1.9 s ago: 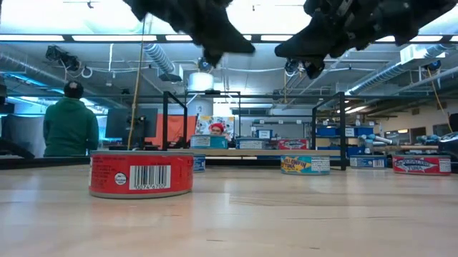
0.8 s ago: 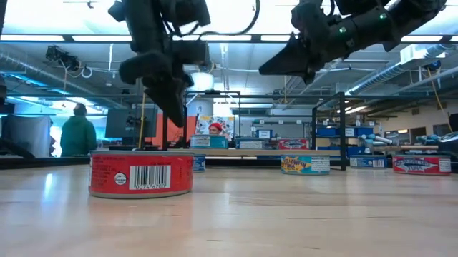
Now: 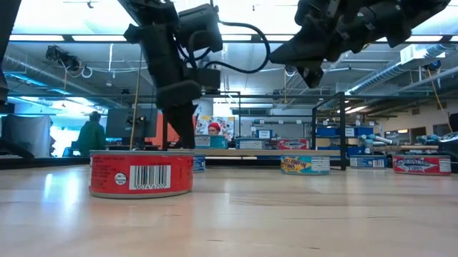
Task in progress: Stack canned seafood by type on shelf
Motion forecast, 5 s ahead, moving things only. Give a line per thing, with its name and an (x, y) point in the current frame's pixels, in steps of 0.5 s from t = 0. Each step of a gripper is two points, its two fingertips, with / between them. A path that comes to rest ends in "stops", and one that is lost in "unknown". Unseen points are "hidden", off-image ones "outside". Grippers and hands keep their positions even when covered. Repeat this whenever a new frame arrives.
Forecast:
robot's left gripper: (192, 148)/(192, 148) (208, 150)/(208, 150) (205, 135)/(205, 135) (192, 119)/(192, 119) (175, 114)/(175, 114) (201, 120)/(201, 120) (184, 135)/(184, 135) (194, 144)/(194, 144) (191, 131)/(191, 131) (180, 156)/(180, 156) (222, 125)/(222, 125)
robot's right gripper: (271, 59)/(270, 59) (272, 70)/(272, 70) (273, 69)/(273, 70) (271, 73)/(271, 74) (268, 58)/(268, 58) (276, 55)/(276, 56) (277, 81)/(277, 81) (272, 80)/(272, 81) (271, 73)/(271, 73) (265, 56)/(266, 56) (265, 43)/(265, 44)

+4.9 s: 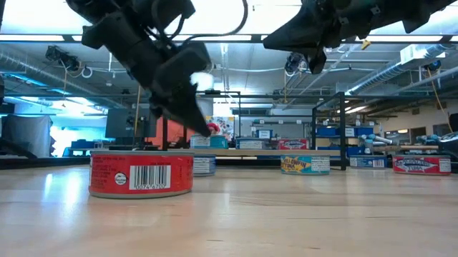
robot's left gripper: (210, 135)/(210, 135) (203, 114)/(203, 114) (163, 155)/(163, 155) (188, 128)/(188, 128) (190, 139)/(190, 139) (200, 151)/(200, 151) (209, 145)/(209, 145) (202, 153)/(202, 153) (192, 159)/(192, 159) (191, 163)/(191, 163) (194, 160)/(194, 160)
robot's right gripper: (264, 44)/(264, 45) (269, 43)/(269, 44) (261, 88)/(261, 88) (246, 88)/(246, 88) (228, 88)/(228, 88) (191, 149)/(192, 149) (205, 137)/(206, 137) (196, 125)/(196, 125) (208, 143)/(208, 143) (215, 153)/(215, 153) (209, 154)/(209, 155)

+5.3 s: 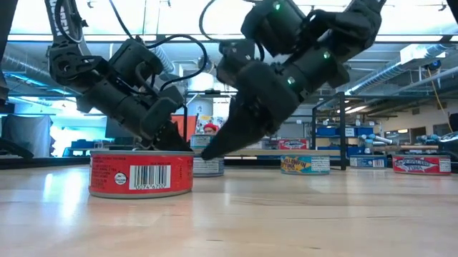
blue tuna can: (198, 166) (205, 166) (209, 160) (212, 152) (213, 148) (210, 147) (212, 147) (223, 148) (233, 148) (233, 148) (227, 148)
robot's left gripper: (197, 161)/(197, 161) (199, 159)/(199, 159) (199, 159)/(199, 159) (201, 156)/(201, 156) (205, 151)/(205, 151) (225, 137)/(225, 137) (223, 109)/(223, 109) (202, 91)/(202, 91) (197, 95)/(197, 90) (198, 100)/(200, 89) (198, 117)/(204, 106)
robot's right gripper: (203, 157)/(203, 157) (208, 162)/(208, 162) (201, 113)/(202, 114) (204, 116)/(204, 116) (232, 68)/(232, 69) (241, 64)/(241, 65) (250, 73)/(252, 80) (252, 71)/(252, 80) (251, 73)/(252, 81) (258, 68)/(258, 82) (260, 79)/(261, 89)

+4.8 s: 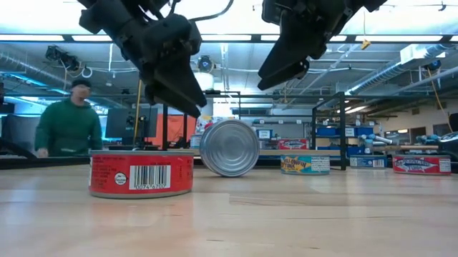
blue tuna can: (230, 148) (223, 148) (227, 148) (225, 148) (223, 140) (244, 96) (246, 121) (247, 132) (249, 138) (249, 142) (249, 142)
robot's left gripper: (199, 116)/(205, 106) (203, 116)/(208, 107) (214, 122)/(224, 113) (225, 138)/(235, 137) (225, 125)/(228, 126) (246, 83)/(249, 86) (251, 107)/(253, 115) (249, 122)/(250, 130) (254, 125)/(255, 134) (256, 126)/(258, 133) (264, 120)/(265, 120)
robot's right gripper: (262, 76)/(261, 88) (255, 80)/(260, 90) (258, 82)/(261, 92) (262, 83)/(262, 93) (265, 74)/(266, 86) (311, 36)/(312, 48) (328, 31)/(328, 40) (327, 31)/(328, 40) (327, 31)/(329, 40) (324, 27)/(325, 37) (327, 27)/(328, 36)

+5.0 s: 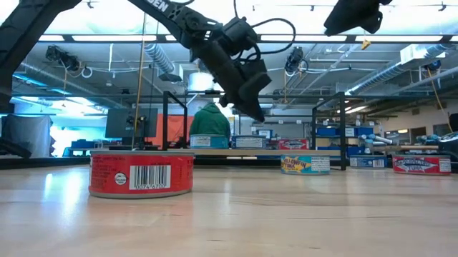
robot's left gripper: (263, 121)/(264, 121) (257, 132)/(257, 132) (265, 133)/(265, 133) (264, 128)/(264, 128) (257, 138)/(257, 138) (258, 131)/(258, 131) (290, 79)/(290, 79) (296, 60)/(296, 60) (263, 40)/(263, 40) (256, 36)/(256, 36) (258, 25)/(258, 25)
robot's right gripper: (327, 27)/(328, 35) (331, 28)/(331, 32) (331, 29)/(331, 31) (329, 27)/(329, 30) (327, 29)/(328, 31) (326, 25)/(326, 27) (394, 2)/(393, 4) outside outside outside outside

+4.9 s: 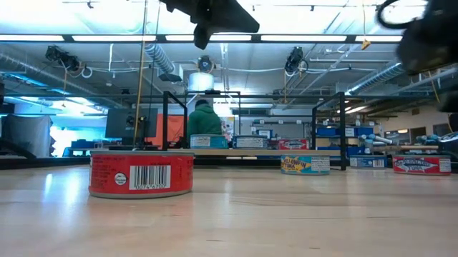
red tuna can: hidden (420, 175) (411, 174) (411, 174) (392, 174) (363, 172) (350, 171) (352, 171) (343, 170) (332, 159) (324, 151)
robot's left gripper: (258, 28)/(258, 28) (259, 13)/(259, 13) (266, 36)/(266, 36) (284, 103)/(284, 103) (322, 133)/(322, 133) (319, 160)/(319, 160) (318, 160)/(318, 160) (316, 162)/(316, 162) (319, 155)/(319, 155) (318, 167)/(318, 167) (318, 169)/(318, 169)
robot's right gripper: outside (400, 159)/(399, 159) (424, 109)/(424, 109) outside outside (409, 164)/(409, 165) (372, 156)/(372, 156) (363, 132)/(363, 133) (395, 165)/(395, 165) (362, 144)/(362, 145) (342, 127)/(342, 127)

